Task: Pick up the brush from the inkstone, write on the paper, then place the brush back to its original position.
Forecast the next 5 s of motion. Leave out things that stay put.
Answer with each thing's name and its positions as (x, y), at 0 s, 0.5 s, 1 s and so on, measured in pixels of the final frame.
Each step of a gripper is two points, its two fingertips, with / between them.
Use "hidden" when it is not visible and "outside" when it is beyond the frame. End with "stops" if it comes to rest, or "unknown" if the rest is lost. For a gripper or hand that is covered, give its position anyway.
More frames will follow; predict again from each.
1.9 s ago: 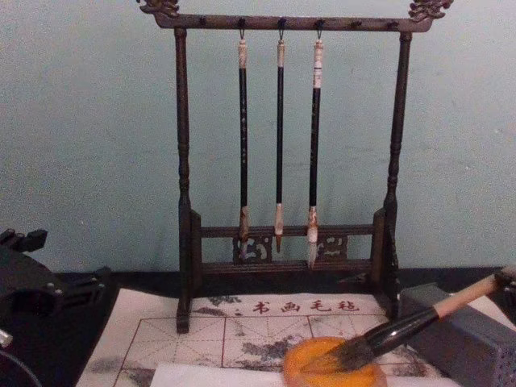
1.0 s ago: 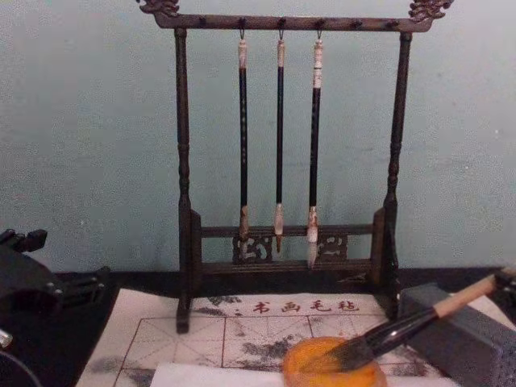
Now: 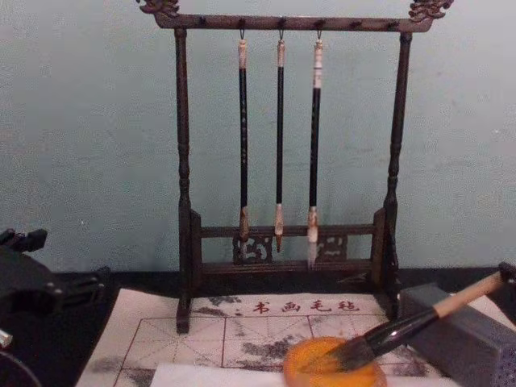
large calligraphy brush with wooden handle: (406, 327) (406, 327) (406, 327) (406, 327) (406, 327) (406, 327) (406, 327) (406, 326) (406, 326) (406, 324) (411, 317)
right gripper: (502, 272)/(513, 271) outside (502, 267)/(512, 265) (507, 266)/(499, 260) (514, 270)/(486, 249) (514, 273)/(484, 244) (514, 273)/(484, 244) (512, 271)/(487, 248) (502, 268)/(495, 259) (495, 265)/(502, 267) (500, 259)/(507, 262)

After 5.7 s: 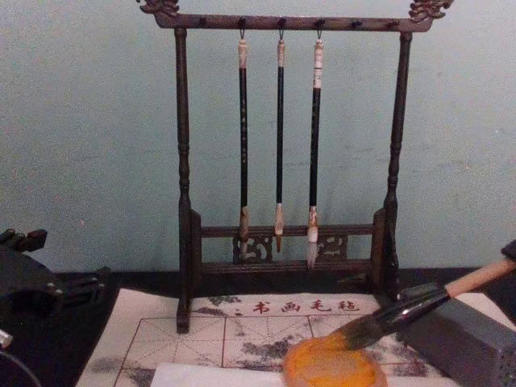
large calligraphy brush with wooden handle: (418, 307) (402, 299) (387, 292) (371, 293) (353, 308) (336, 326) (326, 343) (314, 344) (310, 352) (310, 362) (315, 362)
right gripper: (507, 251)/(514, 255) (490, 235)/(499, 241) (473, 218)/(483, 226) (452, 212)/(464, 221) (427, 222)/(439, 231) (403, 238)/(414, 246) (380, 252)/(393, 258) (370, 250)/(382, 257) (362, 257)/(375, 263) (359, 268)/(372, 274) (365, 268)/(377, 274)

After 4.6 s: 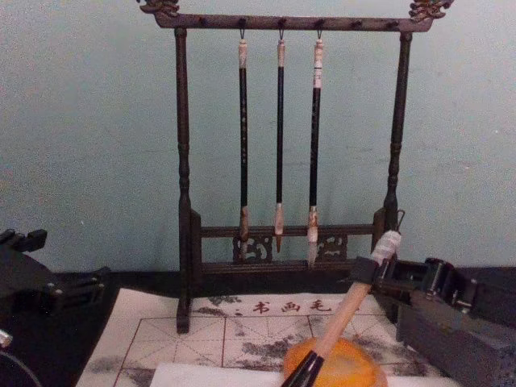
large calligraphy brush with wooden handle: (310, 364) (317, 361) (337, 355) (356, 349) (373, 323) (381, 312) (387, 306) (393, 305) (400, 307) (406, 310) (406, 314)
right gripper: (358, 270)/(371, 276) (367, 268)/(379, 273) (388, 263)/(400, 268) (409, 257)/(421, 263) (431, 236)/(443, 243) (445, 228)/(457, 235) (457, 224)/(469, 232) (468, 227)/(479, 234) (478, 234)/(488, 241) (488, 241)/(497, 248) (487, 249)/(497, 255)

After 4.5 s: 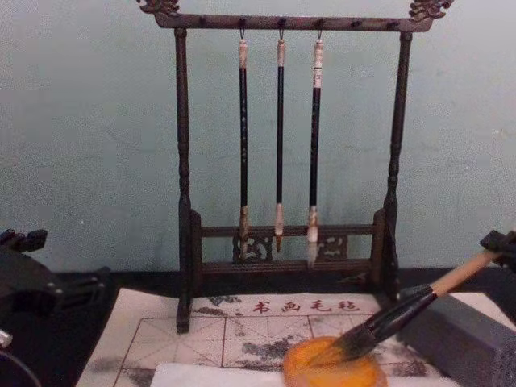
right gripper: (488, 241)/(497, 248) (487, 249)/(497, 255) (488, 254)/(497, 259) (489, 255)/(498, 260) (495, 252)/(487, 251) (510, 255)/(478, 239) (514, 256)/(478, 231) outside outside outside outside

